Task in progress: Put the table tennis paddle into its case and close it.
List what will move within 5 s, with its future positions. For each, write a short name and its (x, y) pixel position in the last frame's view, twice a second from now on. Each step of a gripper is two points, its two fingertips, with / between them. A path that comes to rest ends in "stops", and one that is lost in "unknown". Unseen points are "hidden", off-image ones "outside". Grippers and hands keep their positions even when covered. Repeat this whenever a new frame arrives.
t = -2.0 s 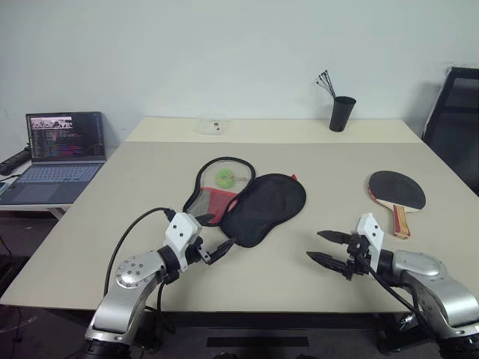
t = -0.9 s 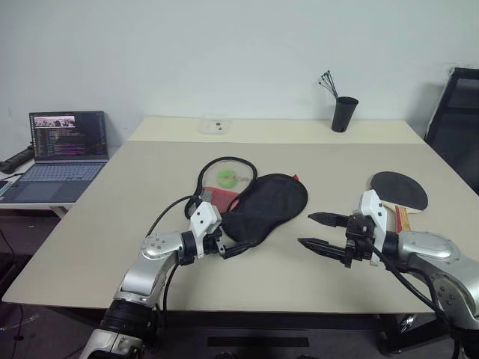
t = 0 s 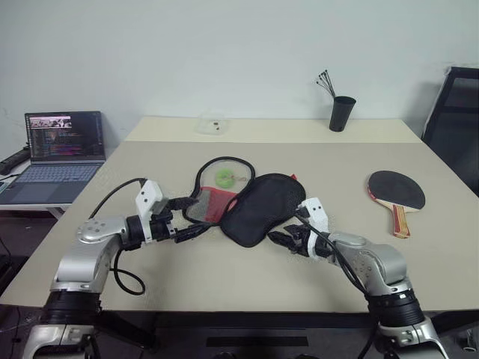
black and red paddle case: (245, 200) (242, 200) (241, 200) (239, 200) (237, 200) (245, 197) (260, 201) (272, 201) stops
table tennis paddle: (396, 197) (394, 196) (392, 195) (390, 194) (387, 193) (389, 194) (389, 194) (389, 194) (389, 194) (389, 194) (384, 192)
green plush zipper charm: (225, 178) (222, 178) (221, 179) (219, 179) (216, 179) (218, 179) (226, 180) (235, 181) (235, 181) (236, 181) (232, 181)
left gripper: (198, 200)/(211, 225) (200, 203)/(210, 229) (185, 214)/(195, 240) (186, 212)/(196, 238) (187, 214)/(197, 239) (202, 218)/(211, 246) (216, 216)/(224, 247) (222, 213)/(229, 242) (225, 212)/(231, 242) (238, 199)/(246, 230) (260, 182)/(268, 214)
right gripper: (284, 227)/(267, 234) (263, 231)/(249, 239) (271, 228)/(256, 238) (262, 231)/(252, 236) (249, 233)/(246, 234) (281, 218)/(278, 221) (309, 214)/(308, 217) (324, 213)/(323, 215) (335, 194)/(321, 214) (379, 177)/(367, 199) (381, 188)/(375, 211)

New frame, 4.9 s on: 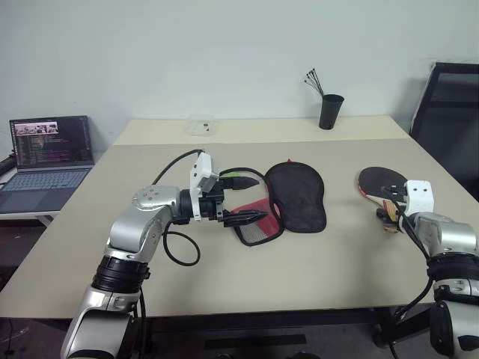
table tennis paddle: (385, 192) (381, 191) (374, 190) (367, 188) (340, 187) (314, 188) (297, 188) (295, 189) (295, 189) (298, 189) (300, 189)
left gripper: (260, 182)/(268, 214) (261, 183)/(269, 214) (258, 185)/(267, 216) (255, 188)/(264, 218) (248, 191)/(258, 221) (243, 195)/(253, 225) (239, 197)/(251, 227) (238, 201)/(250, 230) (209, 201)/(225, 224) (215, 203)/(231, 222) (222, 206)/(234, 220)
right gripper: (382, 189)/(376, 212) (375, 184)/(370, 206) (373, 187)/(369, 206) (370, 191)/(369, 206) (346, 189)/(343, 205) (319, 191)/(317, 206) (302, 191)/(299, 206) (294, 178)/(285, 197) (303, 175)/(285, 195) (301, 180)/(282, 199) (300, 181)/(281, 202)

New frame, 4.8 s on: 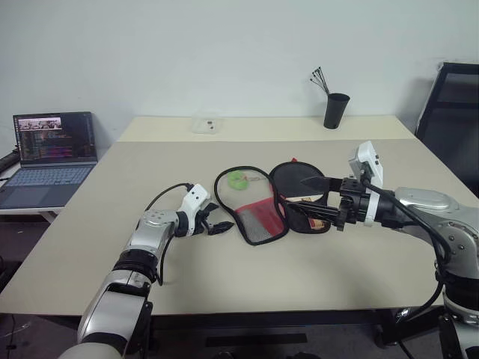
black and red paddle case: (273, 201) (276, 201) (279, 199) (287, 197) (295, 195) (299, 194) (298, 194) (294, 194) (289, 193) (279, 200) (268, 224)
table tennis paddle: (299, 189) (302, 190) (303, 190) (302, 189) (300, 189) (299, 188) (298, 188) (294, 188) (289, 188) (279, 195) (269, 217)
green plush zipper charm: (237, 180) (240, 180) (242, 179) (241, 179) (241, 179) (240, 179) (239, 179) (235, 180) (232, 181) (227, 182) (226, 187)
left gripper: (219, 206)/(234, 224) (226, 206)/(234, 214) (237, 204)/(239, 207) (244, 196)/(246, 198) (252, 187)/(254, 190) (252, 182)/(253, 184) (243, 181)/(244, 183) (243, 182)/(245, 184) (237, 191)/(238, 193) (228, 213)/(228, 215) (225, 235)/(225, 238)
right gripper: (300, 181)/(281, 201) (301, 181)/(282, 202) (304, 182)/(286, 202) (320, 182)/(302, 199) (337, 182)/(317, 196) (345, 186)/(324, 195) (338, 194)/(315, 199) (324, 198)/(306, 202) (308, 199)/(300, 202) (291, 207)/(289, 210) (280, 231)/(278, 234)

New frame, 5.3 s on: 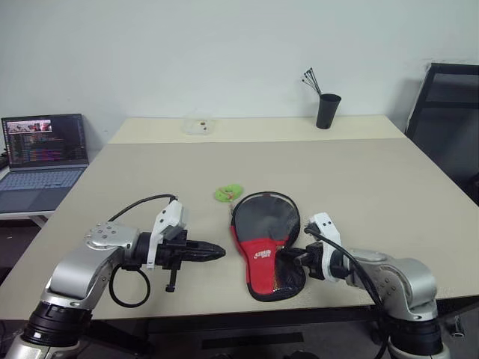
black and red paddle case: (267, 243) (269, 248) (270, 251) (270, 251) (272, 251) (271, 251) (270, 251) (270, 251) (271, 251) (273, 251) (275, 251)
green plush zipper charm: (229, 193) (229, 195) (229, 196) (230, 197) (233, 196) (232, 196) (232, 196) (231, 196) (234, 195) (246, 188) hidden
left gripper: (225, 251)/(225, 254) (224, 251)/(224, 254) (224, 252)/(224, 255) (220, 227)/(220, 230) (207, 185)/(222, 194) (213, 184)/(233, 192) (224, 191)/(234, 196) (230, 196)/(233, 198) (233, 195)/(235, 197) (247, 188)/(249, 190) (258, 188)/(260, 190)
right gripper: (279, 252)/(278, 254) (289, 254)/(282, 261) (300, 256)/(287, 267) (282, 224)/(266, 248) (268, 224)/(251, 245) (263, 224)/(245, 244) (262, 225)/(244, 244) (264, 222)/(245, 241) (271, 222)/(253, 238) (276, 226)/(259, 243) (281, 231)/(263, 248)

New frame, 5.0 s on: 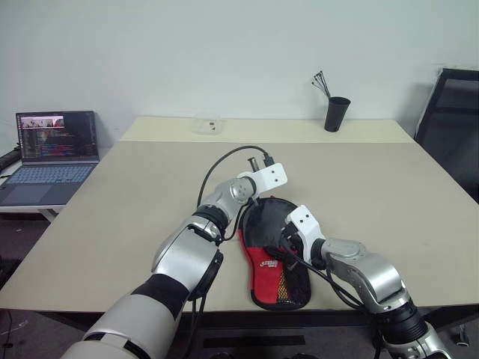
green plush zipper charm: hidden hidden (317, 214) (308, 210) (311, 210) (311, 210) (309, 210) (308, 210) (306, 209) (318, 219) (340, 236)
left gripper: (258, 188)/(260, 190) (297, 200)/(299, 203) (311, 209)/(313, 212) (281, 183)/(298, 193) (260, 191)/(270, 216) (268, 207)/(279, 231) (268, 209)/(279, 233) (268, 209)/(279, 233) (268, 215)/(277, 239) (274, 218)/(282, 244) (278, 220)/(285, 246)
right gripper: (281, 231)/(263, 248) (281, 232)/(263, 250) (278, 233)/(260, 251) (275, 232)/(257, 251) (272, 235)/(252, 257) (327, 206)/(311, 221) (316, 205)/(306, 228) (310, 206)/(303, 219) (306, 209)/(303, 214) (318, 221)/(316, 224) (340, 238)/(338, 241)

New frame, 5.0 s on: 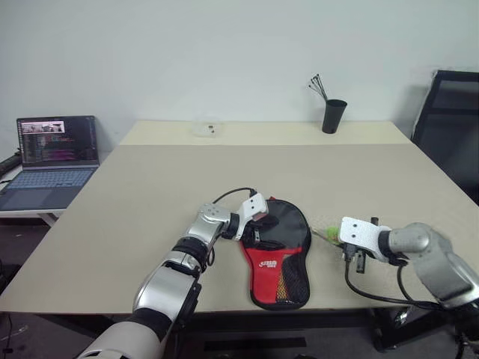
black and red paddle case: (276, 252) (280, 266) (279, 269) (277, 269) (274, 269) (273, 268) (271, 265) (266, 254) (267, 250) stops
table tennis paddle: (277, 242) (283, 255) (282, 257) (280, 257) (277, 257) (275, 256) (273, 253) (267, 242) (266, 238) stops
green plush zipper charm: (340, 236) (345, 292) (341, 302) (332, 303) (325, 302) (323, 300) (322, 297) (320, 288) (319, 283) stops
left gripper: (278, 220)/(285, 246) (283, 224)/(290, 249) (282, 223)/(289, 248) (279, 221)/(285, 245) (265, 216)/(272, 241) (255, 214)/(262, 239) (249, 215)/(256, 240) (245, 221)/(253, 248) (251, 218)/(258, 245) (256, 213)/(263, 240) (268, 214)/(273, 241)
right gripper: (340, 238)/(338, 241) (347, 294)/(345, 297) (340, 282)/(336, 287) (328, 246)/(319, 254) (320, 223)/(310, 231) (310, 227)/(304, 231) (301, 226)/(299, 228) (291, 209)/(289, 212) (290, 198)/(286, 208) (292, 188)/(286, 209) (311, 224)/(298, 249)

